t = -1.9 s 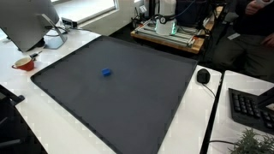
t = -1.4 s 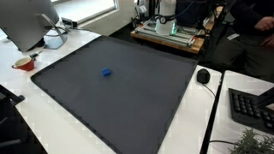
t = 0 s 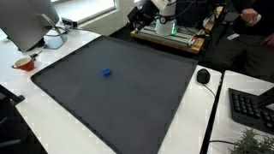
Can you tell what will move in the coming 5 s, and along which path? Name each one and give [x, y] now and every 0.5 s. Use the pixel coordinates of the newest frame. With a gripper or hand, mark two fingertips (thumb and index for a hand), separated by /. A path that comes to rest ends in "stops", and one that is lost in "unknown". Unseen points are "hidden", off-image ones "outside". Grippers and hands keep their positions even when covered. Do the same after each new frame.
hand on the left: [256, 16]/[252, 23] [256, 22]/[251, 29] [252, 20]/[250, 29] [254, 20]/[251, 28] [257, 19]/[253, 27] [257, 23]/[253, 30] [256, 28]/[252, 35] [255, 33]/[252, 39] [254, 34]/[252, 41] [254, 34]/[251, 43] [253, 35]/[251, 44]
gripper: [127, 27]/[138, 30] [128, 36]/[134, 34] [128, 41]/[132, 37] [132, 49]/[131, 42] [135, 57]/[129, 48] [134, 58]/[127, 49] [127, 59]/[121, 51] [115, 62]/[111, 54] [119, 66]/[114, 59] [120, 69]/[115, 61] [116, 71]/[111, 62]

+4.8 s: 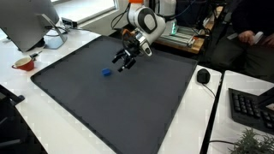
hand on the left: [254, 34]/[251, 44] [252, 37]/[250, 45] [251, 38]/[249, 47] [251, 38]/[249, 46] [251, 36]/[249, 45] [256, 28]/[253, 36] [255, 27]/[253, 36] [256, 26]/[253, 35] [257, 25]/[254, 34] [257, 24]/[254, 33] [255, 27]/[252, 36]
gripper: [119, 71]/[113, 63] [115, 71]/[110, 63] [113, 74]/[108, 65] [111, 74]/[108, 68] [109, 74]/[107, 70] [109, 73]/[107, 69] [108, 71]/[106, 67] stops

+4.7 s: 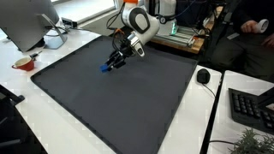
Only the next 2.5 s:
hand on the left: [257, 24]/[254, 33] [255, 29]/[252, 37] [254, 30]/[251, 39] outside outside outside
gripper: [108, 70]/[106, 66] [109, 71]/[107, 66] [110, 72]/[108, 68] [112, 73]/[108, 65] [131, 63]/[127, 56] [157, 37]/[151, 39]

